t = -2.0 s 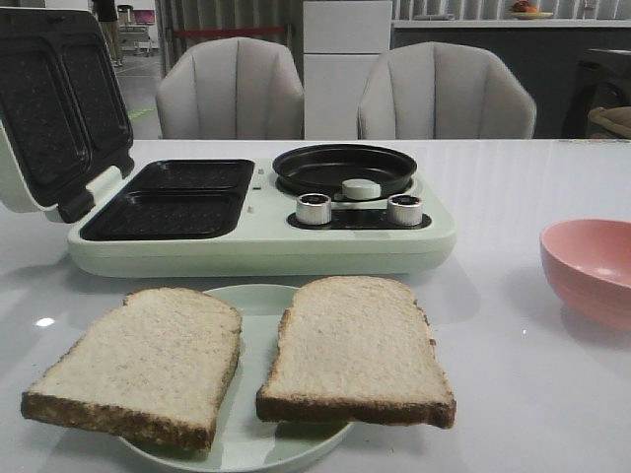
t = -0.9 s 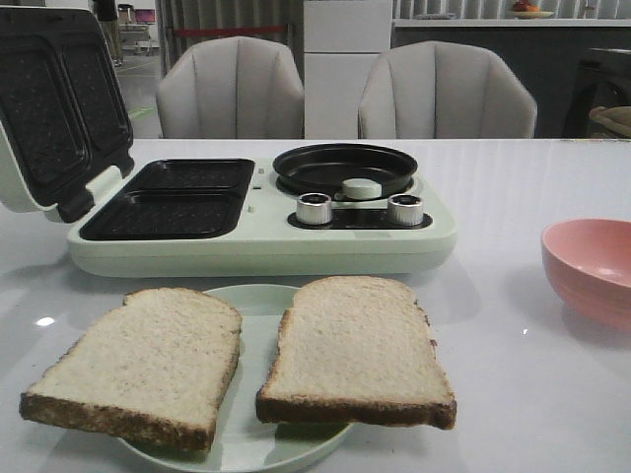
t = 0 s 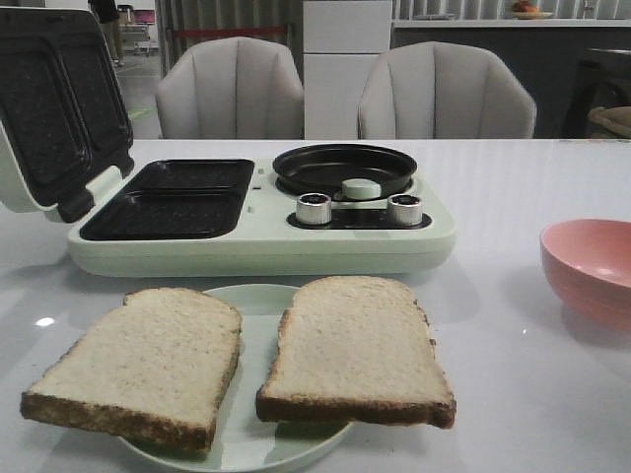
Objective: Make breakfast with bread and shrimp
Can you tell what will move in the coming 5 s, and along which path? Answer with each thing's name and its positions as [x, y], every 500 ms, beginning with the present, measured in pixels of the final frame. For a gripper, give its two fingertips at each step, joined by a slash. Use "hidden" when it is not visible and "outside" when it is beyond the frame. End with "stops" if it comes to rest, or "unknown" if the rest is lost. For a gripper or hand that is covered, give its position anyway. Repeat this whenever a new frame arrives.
bread slice: [141, 365] [141, 365] [141, 365] [141, 365] [141, 364] [146, 356] [138, 320] [156, 217] [186, 125] [202, 102] [201, 147]
robot's left gripper: outside outside outside [44, 352]/outside [79, 355]/[53, 453] [83, 373]/[71, 422] [73, 296]/[68, 327] outside/[41, 8] outside [153, 79]/[157, 95] [160, 146]/[163, 160]

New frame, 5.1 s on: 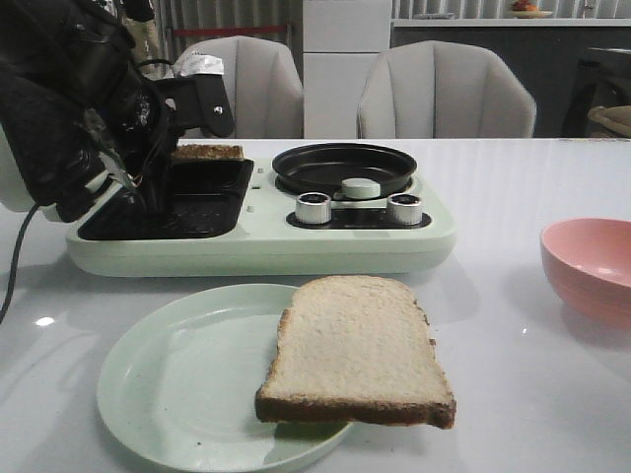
bread slice: [355, 355] [355, 355] [355, 355] [355, 355] [355, 355] [355, 355] [355, 355] [356, 355] [353, 357] [339, 287] [242, 126]
robot's left gripper: [163, 152]/[166, 165] [152, 123]/[163, 172] [133, 30]/[151, 95] [51, 59]/[107, 115] outside outside outside stops
robot's right gripper: outside outside outside outside outside [615, 209]/outside [410, 321]/[471, 354] [381, 337]/[429, 363] [391, 346]/[417, 360] [386, 244]/[410, 259] [309, 49]/[329, 73]

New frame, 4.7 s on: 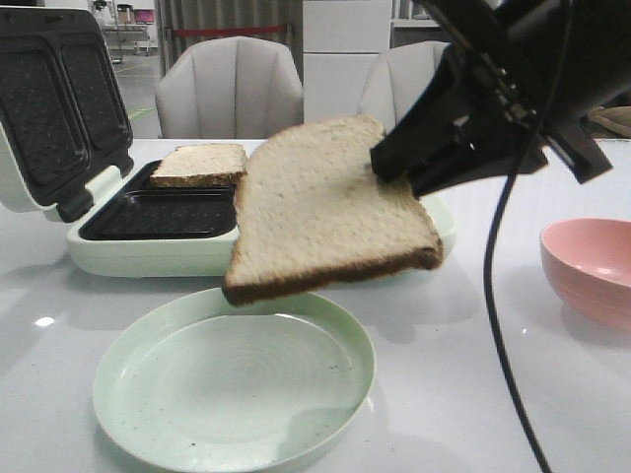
bread slice: [328, 212] [186, 69] [169, 158] [169, 174] [169, 188] [170, 201] stops
robot's right gripper: [378, 171]/[401, 191] [241, 37]/[260, 59] [207, 135]/[222, 150] [210, 130]/[250, 164] outside [394, 24]/[465, 45] outside outside stops

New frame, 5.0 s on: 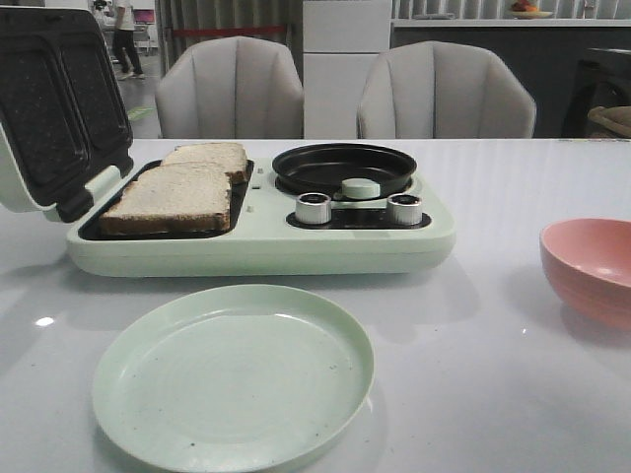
mint green sandwich maker lid: [57, 110] [57, 110] [67, 107] [161, 160] [165, 169] [168, 174] stops
robot's left gripper: outside outside outside outside outside [16, 75]/[29, 80] outside outside stops

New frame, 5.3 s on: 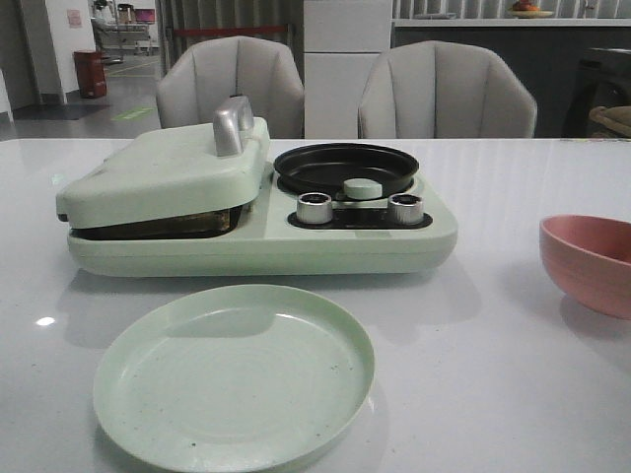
pink bowl: [605, 265] [599, 159] [456, 26] [368, 32] [361, 25] [419, 27] [478, 30] [537, 32] [606, 228] [596, 276] [595, 276]
shrimp: hidden [601, 173] [443, 63] [376, 71] [363, 71] [345, 104] [327, 138] [309, 172] stops
robot's right gripper: outside outside outside outside outside outside outside outside outside outside [621, 158]/outside

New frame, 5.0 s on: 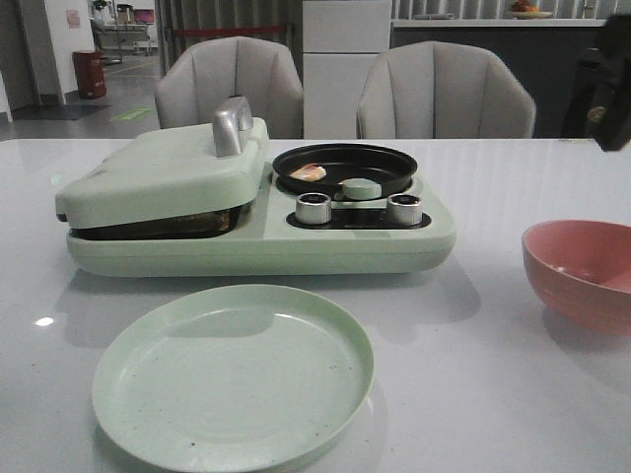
robot's right gripper: [619, 152]/outside outside outside outside outside outside outside outside stops

